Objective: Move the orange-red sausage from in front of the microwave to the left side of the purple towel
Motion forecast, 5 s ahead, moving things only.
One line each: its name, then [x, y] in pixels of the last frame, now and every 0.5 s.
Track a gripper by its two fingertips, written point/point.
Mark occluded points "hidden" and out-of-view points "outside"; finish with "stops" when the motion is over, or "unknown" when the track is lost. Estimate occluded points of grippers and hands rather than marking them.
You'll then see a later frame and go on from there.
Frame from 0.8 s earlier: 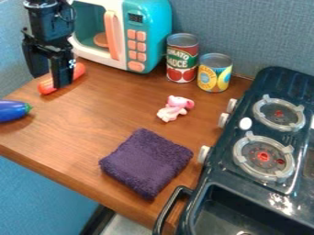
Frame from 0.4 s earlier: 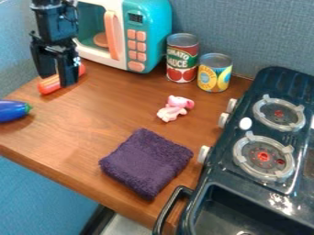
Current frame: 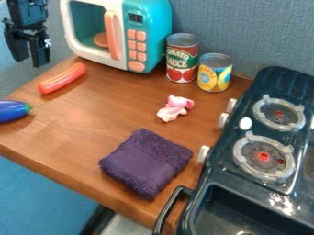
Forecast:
orange-red sausage: [62, 79] [62, 79] [62, 79] [62, 79] [62, 79] [61, 79] [63, 65] [86, 82] [113, 119] [108, 125] [104, 131]
black robot gripper: [22, 60]/[42, 66] [23, 66]/[41, 73] [26, 72]/[43, 78] [33, 76]/[49, 82] [38, 79]/[54, 87] [44, 83]/[58, 92] [48, 71]/[62, 80] [67, 88]/[82, 98] [94, 127]/[106, 136] [89, 132]/[103, 141] [84, 137]/[100, 147]

